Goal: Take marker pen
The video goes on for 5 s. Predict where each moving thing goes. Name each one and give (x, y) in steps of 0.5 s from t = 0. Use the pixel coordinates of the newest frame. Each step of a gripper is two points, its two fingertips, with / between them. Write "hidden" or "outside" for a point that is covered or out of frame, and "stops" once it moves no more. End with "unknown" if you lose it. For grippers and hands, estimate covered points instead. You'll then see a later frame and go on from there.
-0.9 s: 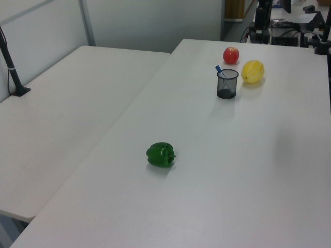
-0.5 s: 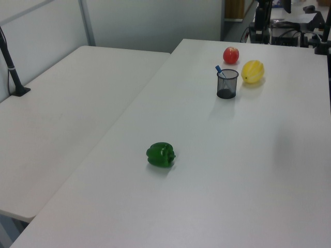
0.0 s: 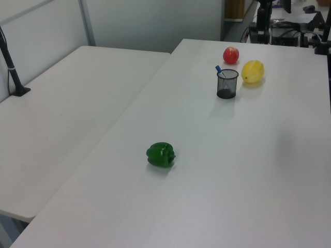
white marker with blue cap: (226, 81) (226, 81) (226, 81) (226, 81) (226, 81) (226, 81) (226, 81) (226, 81) (226, 80) (226, 76) (224, 64)
gripper: (264, 30)/(260, 41) (267, 24)/(263, 34) (253, 23)/(246, 32) (234, 34)/(226, 43) (226, 48)/(218, 58) (227, 55)/(219, 65) (223, 61)/(217, 69) (219, 66)/(215, 71) (217, 68)/(216, 70) (217, 67)/(215, 69) (216, 52)/(215, 54)

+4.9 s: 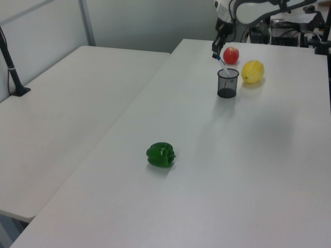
white marker with blue cap: (224, 67) (224, 42) (218, 56) (226, 76) (232, 97) (232, 116) (227, 128) (226, 134) stops
gripper: (216, 55)/(215, 57) (217, 26)/(216, 28) (210, 39)/(208, 40) (211, 63)/(209, 66) (219, 82)/(218, 85) (216, 104)/(215, 107) (213, 114)/(212, 117) (215, 108)/(210, 119) (213, 100)/(207, 114) (232, 61)/(227, 72) (254, 30)/(251, 40)

